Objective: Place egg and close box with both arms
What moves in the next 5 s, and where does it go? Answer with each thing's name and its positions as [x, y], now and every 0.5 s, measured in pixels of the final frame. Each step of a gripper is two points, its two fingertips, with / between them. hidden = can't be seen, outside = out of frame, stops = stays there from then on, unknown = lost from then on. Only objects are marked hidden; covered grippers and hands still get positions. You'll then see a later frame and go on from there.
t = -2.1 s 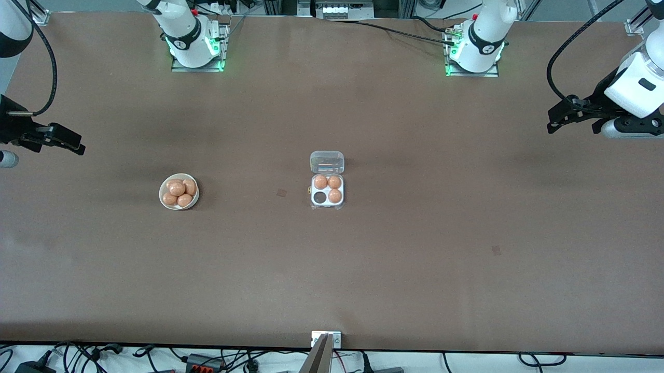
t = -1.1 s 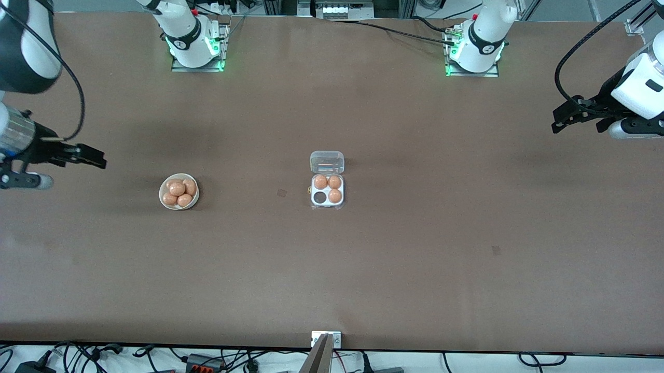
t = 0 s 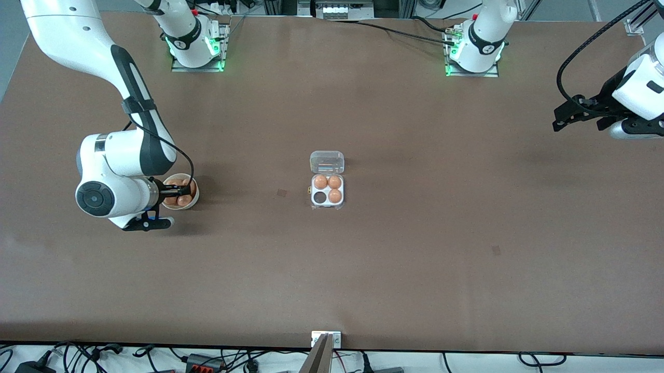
brown egg: [177, 189] [177, 189] [177, 189] [177, 189] [181, 194] [204, 201] [250, 198] [296, 195] [317, 194] stops
robot's right gripper: [155, 191]/[184, 189] [160, 189]/[188, 188] [165, 185]/[191, 184] [168, 185]/[188, 184] [168, 193]/[183, 193] [200, 200]/[216, 198] [271, 198]/[285, 194] [306, 189]/[320, 186] [311, 190]/[324, 188] [311, 193]/[328, 189] [264, 206]/[295, 203]

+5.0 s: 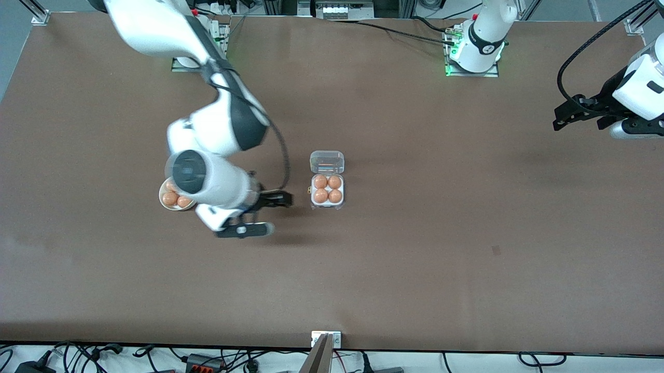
robot's left gripper: [556, 127]/[597, 126] [536, 103]/[576, 104] [512, 91]/[530, 95] [439, 107]/[440, 107] [361, 125]/[361, 125] [336, 139]/[336, 140] [333, 167]/[333, 167] [337, 187]/[338, 187] [380, 152]/[380, 152] [421, 151]/[425, 153] [461, 149]/[490, 161]
robot's right gripper: [256, 206]/[287, 204] [157, 208]/[188, 209] [108, 201]/[140, 206] [58, 183]/[94, 190] [51, 161]/[89, 165] [58, 145]/[96, 148] stops

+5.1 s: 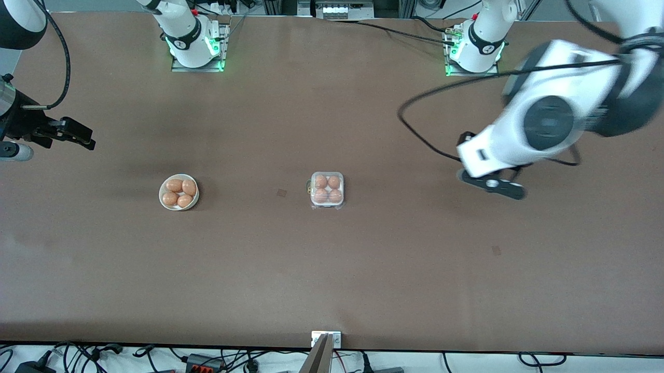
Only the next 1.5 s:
robot's left gripper: [469, 147]/[505, 159] [527, 149]/[566, 151] [542, 136]/[582, 137] [552, 125]/[594, 127]

